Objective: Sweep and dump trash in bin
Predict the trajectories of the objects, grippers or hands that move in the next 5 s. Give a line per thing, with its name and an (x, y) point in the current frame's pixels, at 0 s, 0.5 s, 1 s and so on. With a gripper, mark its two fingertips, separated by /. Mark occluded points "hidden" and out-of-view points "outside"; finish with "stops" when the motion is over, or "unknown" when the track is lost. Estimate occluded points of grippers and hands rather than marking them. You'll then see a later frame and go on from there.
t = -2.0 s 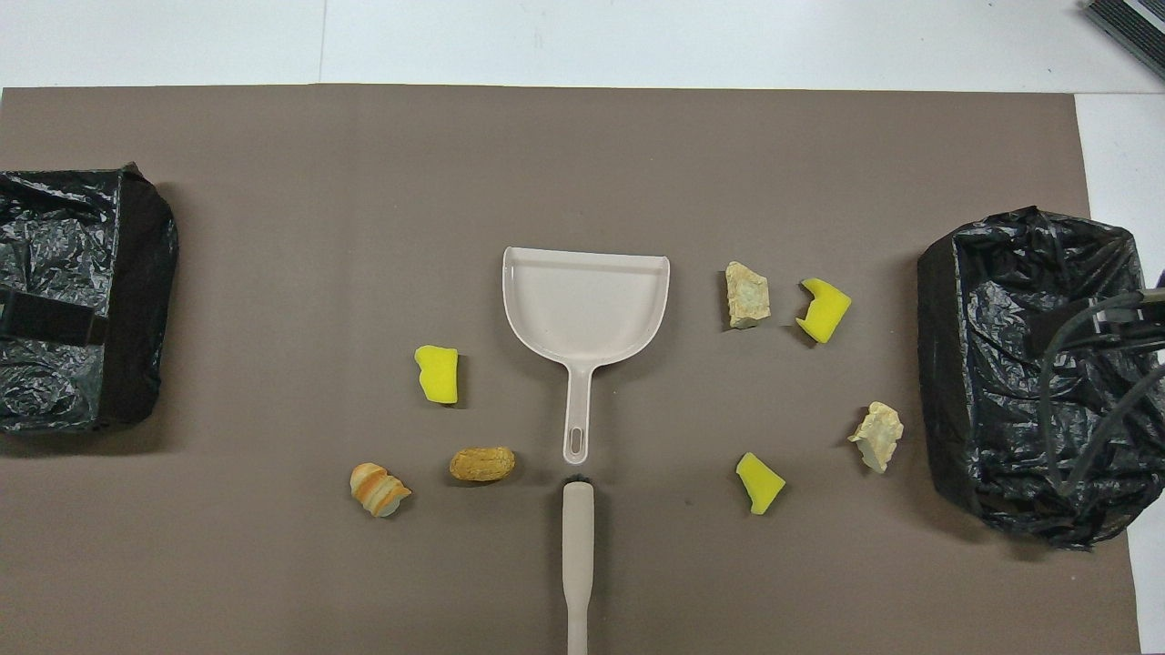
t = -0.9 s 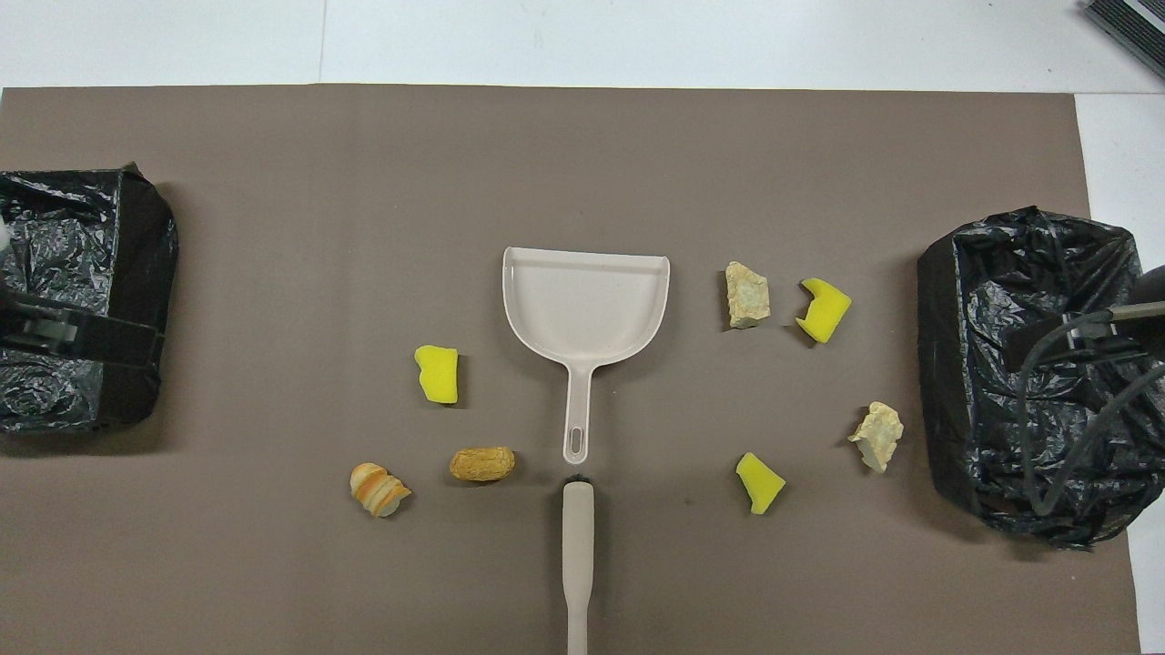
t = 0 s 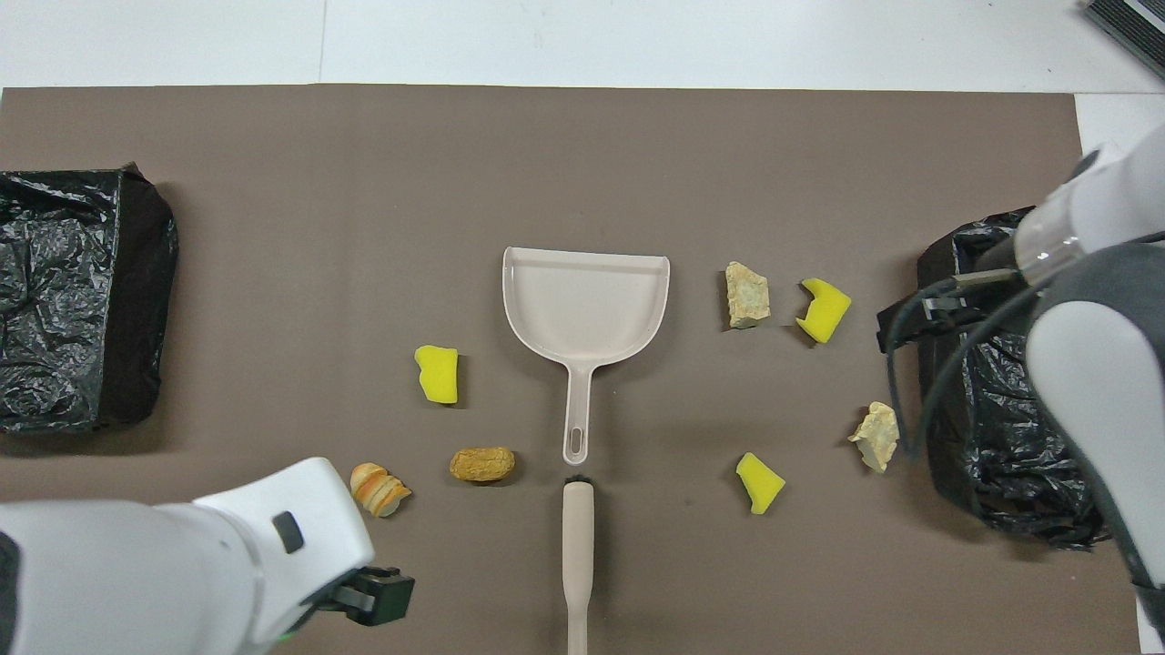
beige dustpan: (584, 320) (584, 320) (584, 320) (584, 320) (584, 320) (586, 317) (596, 292) (631, 323) (634, 384) (613, 422) (601, 442)
beige hand brush: (577, 582) (577, 582) (577, 582) (577, 582) (573, 580) (504, 540) (418, 493) (347, 472) (332, 509) (339, 509) (385, 498)
striped croissant piece: (379, 489) (379, 489) (379, 489) (379, 489) (379, 489) (379, 489) hidden (379, 489) (379, 489) (379, 487) (416, 482)
robot's left gripper: (383, 573)/(286, 547) (522, 614)/(438, 593) (606, 629)/(534, 614) (611, 628)/(545, 615) (577, 628)/(558, 624) (510, 573)/(490, 571) (426, 509)/(406, 508) (364, 491)/(343, 493) (352, 531)/(332, 540) (352, 545)/(334, 556) (411, 511)/(393, 520)
robot's right gripper: (971, 333)/(886, 342) (776, 326)/(698, 326) (631, 371)/(559, 361) (604, 410)/(539, 400) (606, 431)/(555, 424) (594, 422)/(570, 421) (680, 382)/(657, 393) (754, 352)/(744, 375) (755, 386)/(753, 411) (728, 413)/(729, 438) (718, 417)/(720, 441)

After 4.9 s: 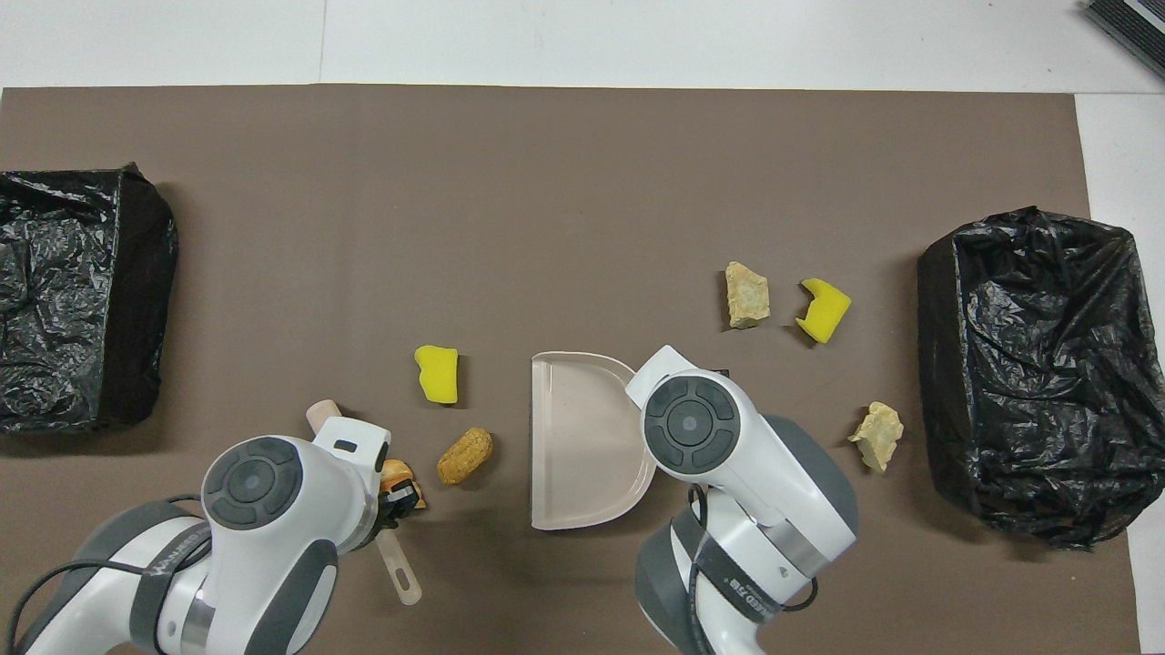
beige hand brush: (364, 502) (452, 483) (527, 484) (487, 559) (429, 597) (446, 570) (521, 518) (533, 497) (431, 388) (397, 348) (402, 377)
yellow sponge piece: (437, 373) (448, 368) (495, 352) stops
striped croissant piece: (399, 482) (474, 482) hidden hidden (457, 500) (471, 492) (538, 455) (577, 435) stops
brown oval nugget: (464, 455) (486, 457) (589, 444) (612, 447) (613, 448) (613, 448) (614, 445) (619, 433) stops
robot's left gripper: (391, 515)/(374, 525) (475, 498)/(457, 506) (548, 504)/(529, 508) (506, 589)/(485, 593) (430, 640)/(410, 648) (467, 579)/(448, 587) (545, 533)/(527, 538) (560, 526)/(540, 530) (422, 406)/(403, 401) (388, 374)/(373, 363) (396, 401)/(383, 389)

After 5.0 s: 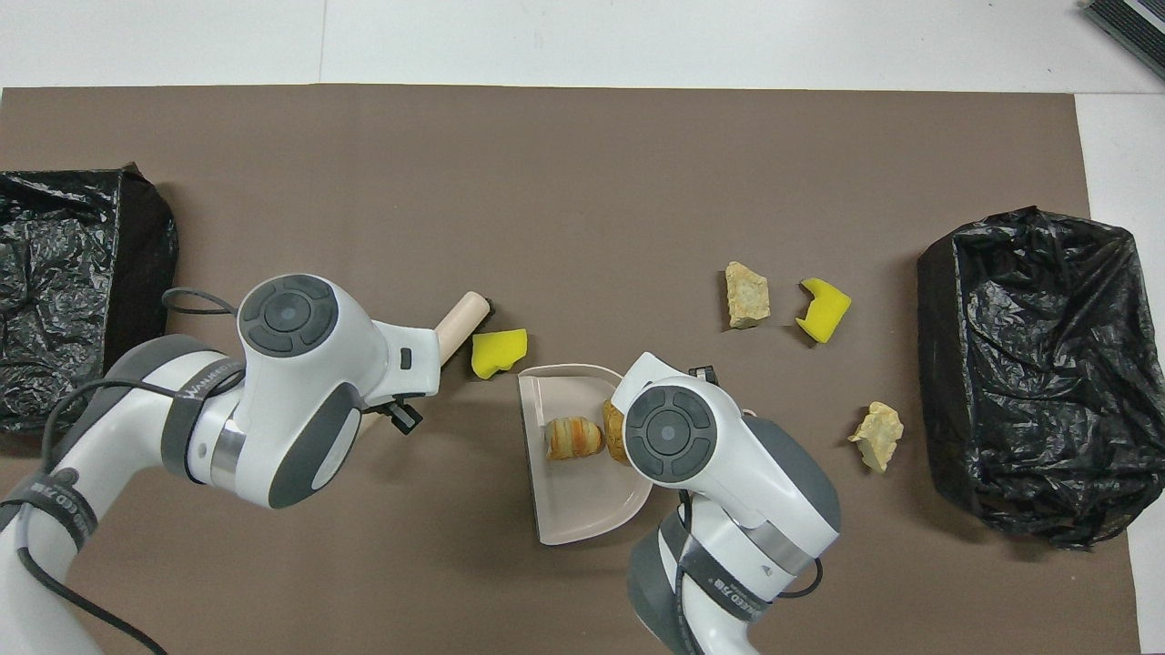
beige dustpan: (595, 451) (595, 451) (595, 451) (595, 451) (595, 451) (595, 451) (595, 451) (595, 432) (601, 387) (687, 341) (806, 294)
beige hand brush: (402, 378) (424, 456) (450, 485) (457, 510) (399, 491) (382, 494) (375, 497) (388, 500) (404, 501) (444, 528) (498, 567)
yellow sponge piece: (497, 351) (521, 390) (535, 392) (546, 393) (546, 393) (546, 393) (546, 393) (546, 373) (552, 326) (638, 275) (754, 223)
striped croissant piece: (573, 438) (574, 439) (575, 440) (575, 440) (575, 440) (575, 440) (575, 440) (572, 422) (573, 378) (655, 331) (766, 284)
brown oval nugget: (619, 433) (619, 433) (619, 433) (619, 433) (619, 433) (619, 433) (619, 433) (620, 416) (627, 374) (712, 331) (827, 289)
robot's left gripper: (397, 405)/(384, 393) (417, 495)/(404, 481) (479, 535)/(465, 521) (449, 553)/(432, 540) (398, 530)/(378, 523) (383, 516)/(362, 512) (383, 521)/(363, 520) (396, 523)/(376, 521) (414, 524)/(394, 523) (442, 538)/(423, 537) (505, 593)/(485, 593)
robot's right gripper: (714, 411)/(718, 435) (714, 411)/(718, 435) (714, 411)/(718, 435) (714, 411)/(718, 435) (714, 411)/(718, 435) (714, 411)/(718, 435) (714, 411)/(718, 435) (712, 396)/(716, 420) (724, 362)/(726, 386) (762, 310)/(763, 336) (911, 277)/(911, 305)

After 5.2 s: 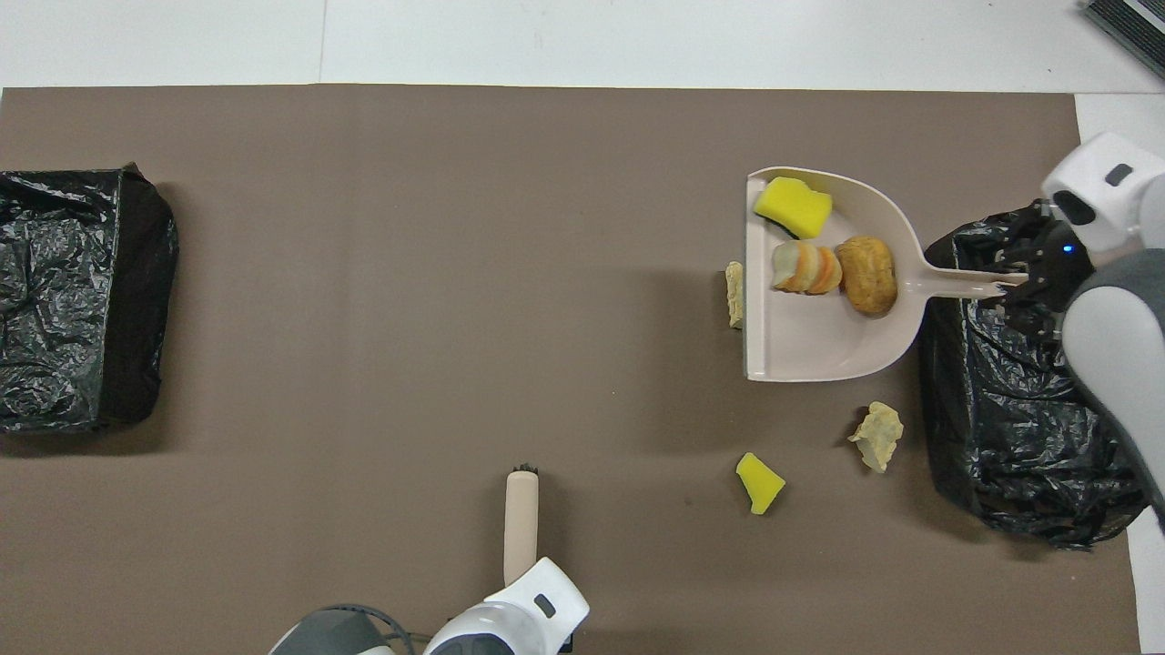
beige dustpan: (846, 278) (1010, 306) (1127, 330) (1157, 322) (1134, 295) (1051, 306) (869, 282) (719, 264) (623, 272) (563, 292) (555, 293)
beige hand brush: (517, 580) (539, 591) stops
yellow sponge piece: (794, 206) (953, 237) (1054, 267) (1014, 290) (1018, 287) hidden hidden (1018, 287) stops
striped croissant piece: (805, 267) (967, 294) (1076, 318) (1020, 340) (1016, 342) hidden hidden (1016, 342) stops
brown oval nugget: (867, 275) (1035, 303) (1141, 316) (1052, 317) (999, 317) hidden hidden (979, 309) stops
robot's left gripper: (526, 615)/(506, 614) (555, 635)/(536, 635) (561, 628)/(523, 630) (542, 552)/(472, 557) (443, 440)/(367, 441) (309, 363)/(224, 361) (159, 342)/(56, 330) (158, 332)/(55, 320) (157, 327)/(53, 315) (162, 324)/(58, 310) (133, 310)/(29, 297)
robot's right gripper: (975, 273)/(975, 301) outside outside outside outside outside (1020, 333)/(1005, 360) (812, 381)/(785, 394) (657, 382)/(631, 386) (574, 393)/(551, 394) (579, 394)/(520, 392)

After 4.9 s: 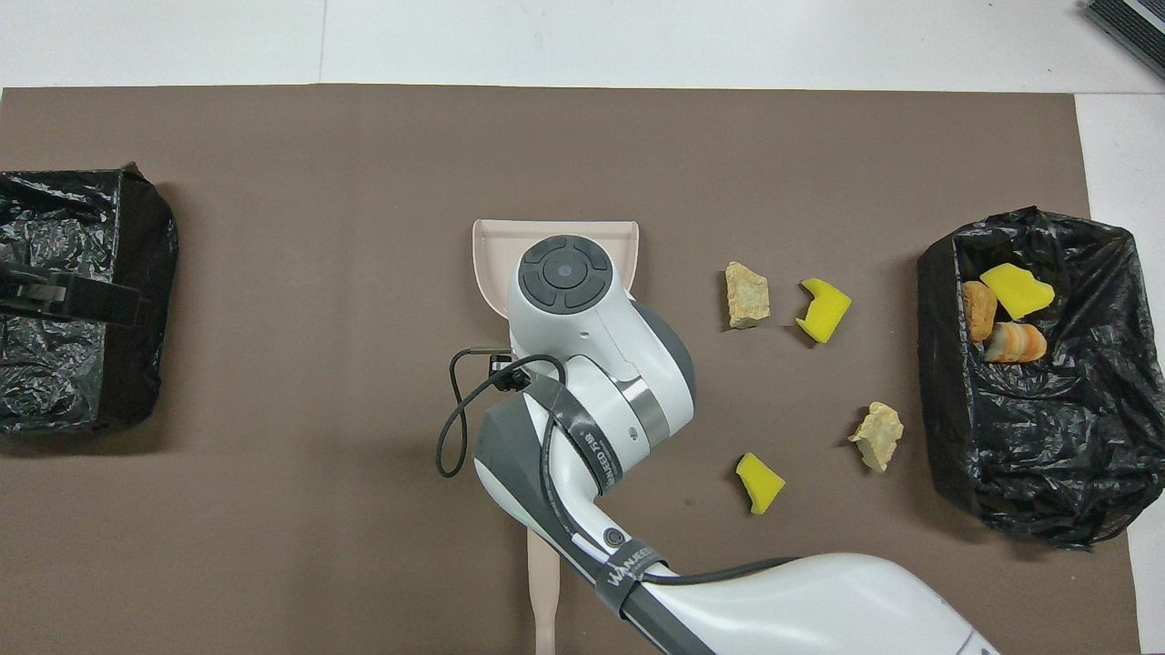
beige hand brush: (542, 593) hidden (542, 593) (542, 593) (550, 584) (579, 556) (741, 500) (885, 475) (901, 521) (896, 508) (827, 468)
ragged pale bread scrap: (877, 437) (877, 437) (877, 437) (877, 437) (877, 437) (877, 437) hidden (877, 437) (879, 437) (885, 437) (812, 406)
robot's left gripper: (140, 311)/(35, 299) (136, 307)/(31, 294) (134, 307)/(29, 294) (131, 303)/(27, 290) (132, 303)/(27, 290) (132, 303)/(28, 290) (156, 305)/(53, 290) (430, 321)/(347, 305) (569, 350)/(500, 343) (585, 360)/(517, 356) (553, 366)/(531, 364)
robot's right gripper: (570, 391)/(526, 389) (595, 480)/(519, 480) (589, 611)/(514, 618) outside outside (576, 640)/(554, 637) (751, 570)/(728, 568) (893, 537)/(869, 532) (911, 590)/(887, 584) (905, 566)/(883, 560) (839, 524)/(818, 523)

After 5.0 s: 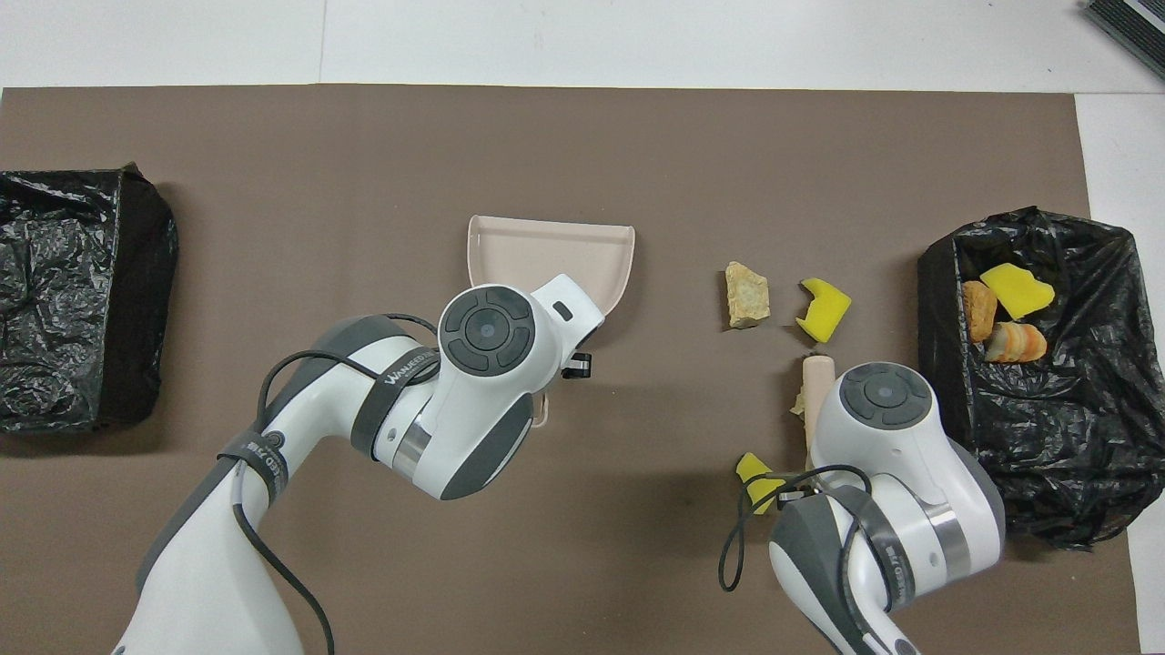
beige dustpan: (548, 293) (484, 272) (487, 308) (507, 328) (519, 345) (523, 360) (522, 368) stops
beige hand brush: (823, 466) (780, 434) (866, 384) (862, 368) (785, 377) (712, 395) (629, 415) (640, 424) (735, 448) (811, 508) (792, 537)
pale bread chunk with striped crust: (746, 295) (746, 295) (746, 295) (746, 295) (699, 305) (643, 312) (591, 302) (571, 299) stops
notched yellow sponge piece: (823, 309) (823, 309) (823, 309) (814, 309) (744, 322) (677, 338) (583, 352) (535, 359) (519, 362) stops
ragged pale bread scrap: (808, 404) (733, 372) (733, 373) (734, 373) (728, 374) (675, 386) (601, 396) (576, 393) (566, 395) (562, 404) (562, 404)
robot's left gripper: (551, 366)/(529, 364) (450, 352)/(428, 342) (412, 356)/(398, 338) (423, 375)/(413, 354) (427, 381)/(419, 360) (430, 395)/(423, 373) (427, 402)/(421, 380) stops
robot's right gripper: (835, 522)/(814, 522) (800, 491)/(780, 494) (889, 440)/(868, 443) (902, 403)/(882, 409) (812, 416)/(794, 422) (739, 443)/(721, 447) (645, 466)/(627, 469) (589, 487)/(569, 488) (763, 502)/(741, 500) (828, 585)/(805, 581) (773, 588)/(754, 585)

